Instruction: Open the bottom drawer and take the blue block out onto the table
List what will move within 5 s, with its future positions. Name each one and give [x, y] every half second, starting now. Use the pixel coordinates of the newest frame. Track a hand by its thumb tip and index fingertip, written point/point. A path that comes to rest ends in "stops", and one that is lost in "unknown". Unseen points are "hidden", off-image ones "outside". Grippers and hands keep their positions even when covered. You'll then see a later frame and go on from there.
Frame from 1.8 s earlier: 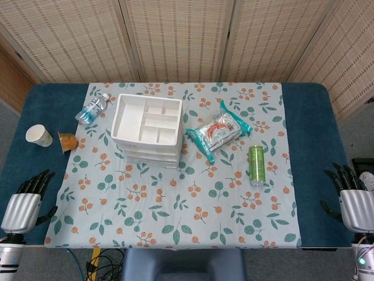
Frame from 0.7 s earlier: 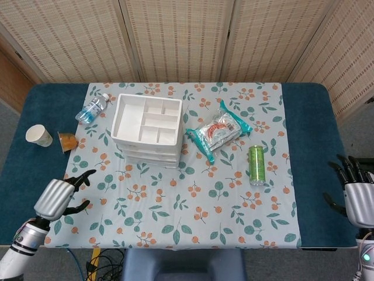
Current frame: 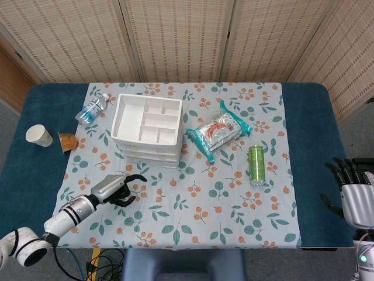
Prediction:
white plastic drawer unit: [148, 129] [148, 129] [148, 129] [148, 129] [148, 129] [149, 129] [149, 130] [149, 133] [150, 136] stops
clear plastic drawer: [153, 156] [153, 156] [153, 156] [153, 156] [153, 156] [153, 155] [153, 156] [154, 158] [154, 163] stops
left robot hand: [135, 197]/[147, 181] [151, 192]/[160, 171] [152, 188]/[157, 169] [155, 183]/[157, 166] [157, 179]/[158, 164] [159, 177]/[159, 164] [160, 177]/[162, 165] [159, 179]/[162, 168] [158, 184]/[162, 173] [158, 188]/[162, 175] [154, 190]/[158, 175]
right robot hand: [321, 195]/[325, 164] [323, 196]/[327, 164] [325, 197]/[331, 166] [328, 198]/[334, 167] [330, 198]/[337, 167] [332, 198]/[338, 168] [333, 199]/[339, 169] [332, 199]/[338, 169] [328, 199]/[335, 169] stops

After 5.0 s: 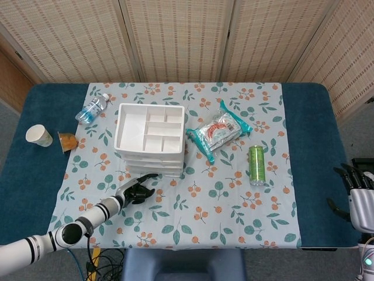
clear plastic drawer: [154, 165] [154, 165] [154, 165] [154, 165] [154, 165] [154, 165] [154, 165] [154, 167] [154, 170] [154, 177] [154, 181]
left robot hand: [154, 190]/[158, 175] [154, 186]/[160, 172] [153, 184]/[161, 170] [152, 186]/[160, 173] [152, 186]/[160, 171] [152, 186]/[160, 171] [154, 185]/[162, 171] [155, 186]/[163, 174] [155, 189]/[163, 179] [155, 196]/[163, 188] [156, 200]/[162, 194]

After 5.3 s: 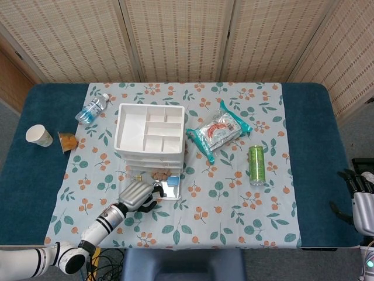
blue block: [173, 181] [173, 183] [173, 183] [173, 183] [173, 183] [173, 183] [173, 184] [170, 189] [168, 193] stops
left robot hand: [156, 201]/[162, 197] [157, 203]/[164, 198] [154, 199]/[165, 188] [149, 189]/[162, 177] [153, 189]/[167, 177] [158, 189]/[172, 177] [162, 190]/[175, 178] [161, 192]/[173, 184] [161, 195]/[172, 188] [165, 198]/[177, 192] [167, 198]/[175, 197]

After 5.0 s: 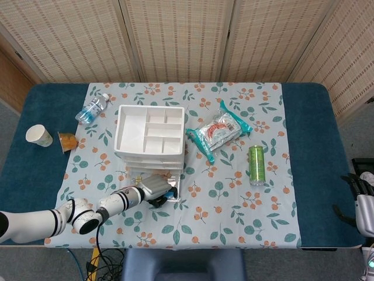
blue block: [169, 194] [164, 190] [159, 191] [157, 191] hidden [153, 188] stops
left robot hand: [167, 198]/[175, 197] [163, 193]/[171, 191] [158, 194]/[164, 193] [157, 192]/[162, 192] [156, 190]/[165, 185] [150, 187]/[165, 176] [150, 188]/[165, 182] stops

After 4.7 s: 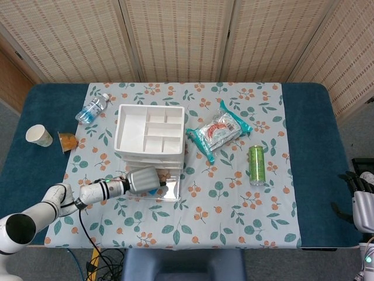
blue block: [152, 190] [151, 190] [149, 191] [149, 191] [151, 189] [150, 194] hidden [160, 208] stops
left robot hand: [150, 189]/[165, 184] [149, 190]/[164, 185] [149, 191]/[164, 186] [148, 191]/[164, 186] [149, 189]/[165, 183] [149, 193]/[164, 187] [152, 204]/[166, 202] [155, 206]/[170, 203] [134, 198]/[151, 184] [96, 196]/[103, 171] [62, 196]/[60, 163]
right robot hand: [331, 203]/[338, 175] [331, 203]/[338, 175] [331, 203]/[338, 174] [331, 203]/[338, 174] [330, 202]/[337, 174] [329, 202]/[336, 174] [330, 202]/[337, 175] [331, 203]/[338, 176] [330, 201]/[337, 173] [324, 199]/[328, 171] [317, 197]/[319, 170]

